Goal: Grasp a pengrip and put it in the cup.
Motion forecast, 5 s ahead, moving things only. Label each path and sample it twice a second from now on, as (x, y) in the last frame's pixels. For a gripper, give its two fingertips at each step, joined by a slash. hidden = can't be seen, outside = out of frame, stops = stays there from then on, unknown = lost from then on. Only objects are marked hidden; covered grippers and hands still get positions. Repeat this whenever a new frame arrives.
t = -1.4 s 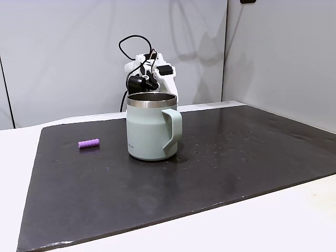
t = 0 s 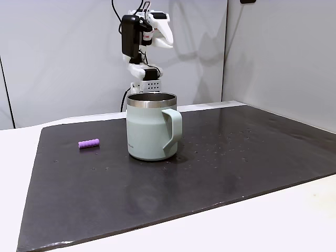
purple pen grip: (89, 143) (89, 143) (89, 143) (89, 143) (89, 143) (89, 143) (89, 143) (88, 141) (79, 97) (86, 65) (131, 65)
white robot gripper: (172, 46)/(169, 48) (150, 29)/(132, 50) (121, 37)/(126, 36) (103, 71)/(106, 68) (90, 98)/(96, 98) (86, 129)/(87, 125) (87, 148)/(87, 141) (87, 143)/(87, 140) (77, 99)/(79, 96) (85, 66)/(87, 64) (130, 66)/(131, 64)

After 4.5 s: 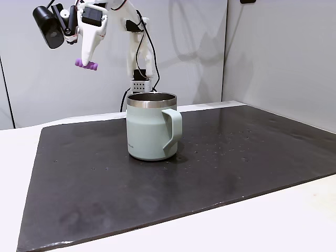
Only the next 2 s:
purple pen grip: (86, 65) (131, 65) (153, 64) hidden hidden
white robot gripper: (85, 66)/(87, 64) (130, 66)/(131, 64) (153, 65)/(151, 63) (156, 44)/(150, 60) (158, 31)/(149, 59)

